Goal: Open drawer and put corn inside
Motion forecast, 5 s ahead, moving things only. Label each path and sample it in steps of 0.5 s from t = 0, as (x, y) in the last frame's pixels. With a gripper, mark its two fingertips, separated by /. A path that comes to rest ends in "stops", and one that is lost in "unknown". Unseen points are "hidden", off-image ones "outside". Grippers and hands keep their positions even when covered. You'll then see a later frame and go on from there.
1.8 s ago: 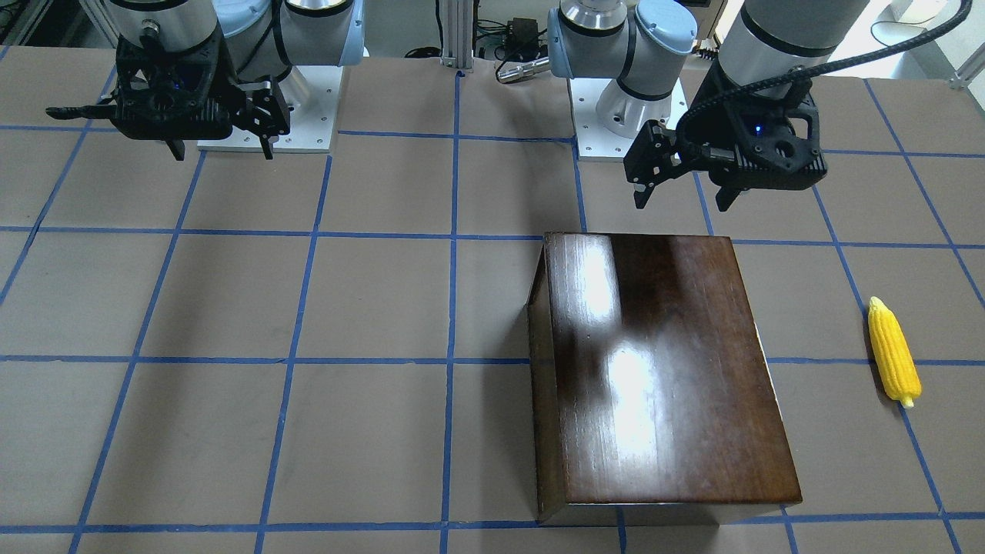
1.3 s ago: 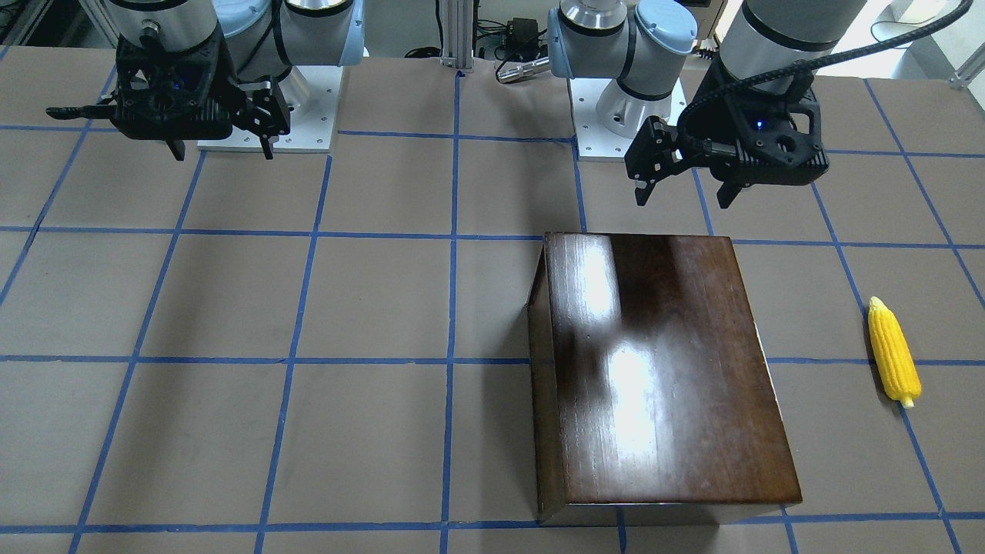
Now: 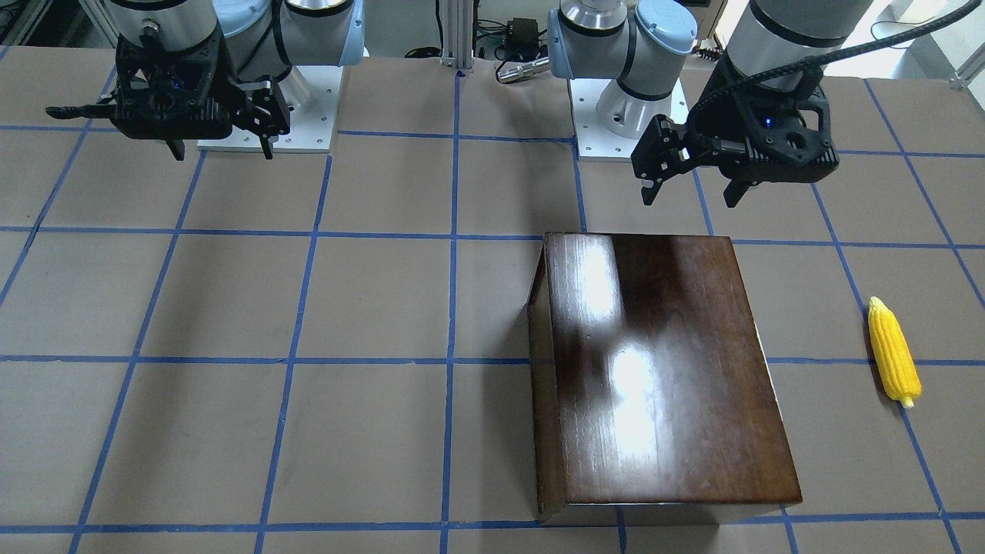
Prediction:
robot's left gripper: (723, 204)/(648, 201) (799, 211)/(727, 215) (906, 218)/(841, 224) (938, 239)/(874, 240) (920, 308)/(862, 310) (889, 351)/(837, 352) (840, 371)/(796, 362) (808, 377)/(767, 363) (795, 380)/(756, 366) (787, 383)/(749, 370) (783, 385)/(745, 373)

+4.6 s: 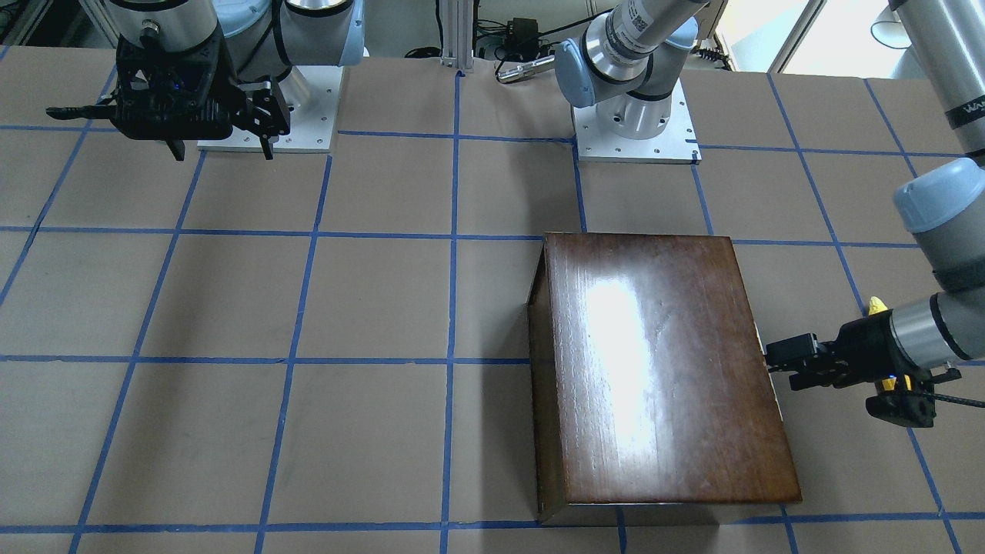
wooden drawer with white handle: hidden hidden (717, 376) (730, 376) (746, 376) (759, 376) (772, 376) (787, 376) (798, 376) stops
robot's left gripper: (786, 383)/(748, 370) (782, 386)/(744, 374) (788, 386)/(750, 374) (807, 379)/(768, 369) (821, 375)/(783, 367) (836, 371)/(799, 364) (848, 369)/(812, 361) (861, 364)/(826, 358) (870, 361)/(836, 356) (891, 360)/(854, 354) (932, 343)/(885, 338)

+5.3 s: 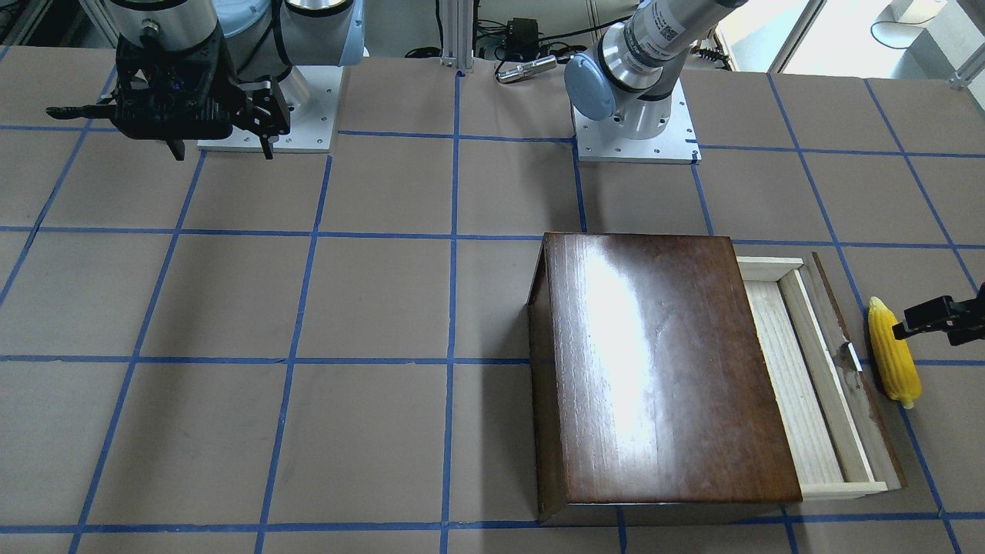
yellow corn cob: (893, 352) (893, 352) (893, 352) (893, 352) (899, 351) (904, 349) (905, 349) (913, 335) (928, 309) (893, 308) (853, 310)
robot's left gripper: (950, 339)/(899, 333) (937, 353)/(887, 347) (913, 365)/(865, 360) (911, 370)/(863, 365) (910, 371)/(865, 366) (888, 372)/(879, 371) (885, 371)/(881, 371) (895, 366)/(893, 365) (902, 338)/(900, 337) (876, 326)/(873, 325) (816, 337)/(814, 337)

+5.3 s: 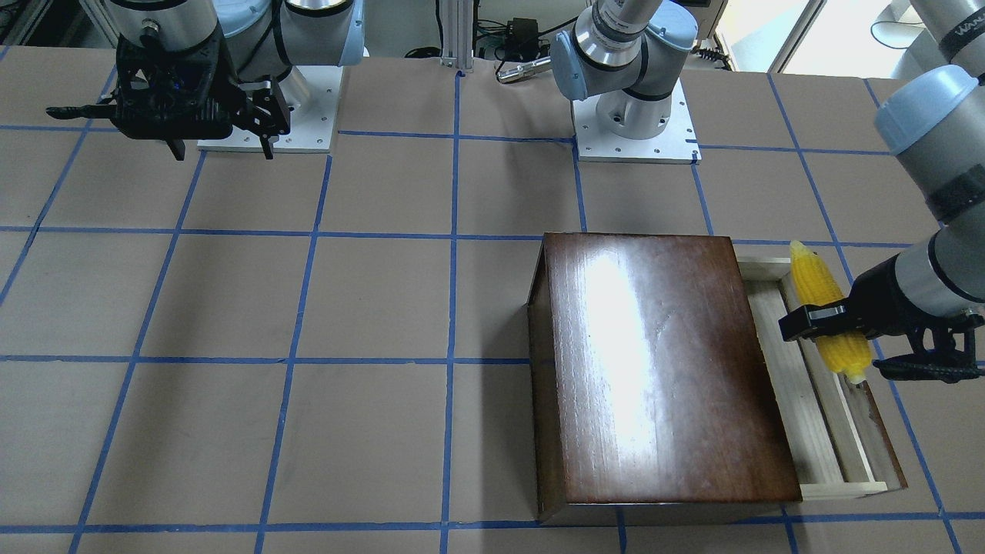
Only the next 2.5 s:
yellow corn cob: (828, 311) (804, 338) (788, 357) stops
robot's left gripper: (803, 340)/(801, 340) (818, 338)/(790, 338) (844, 325)/(781, 325) (799, 274)/(729, 273) (717, 205)/(642, 204) (690, 190)/(615, 189)

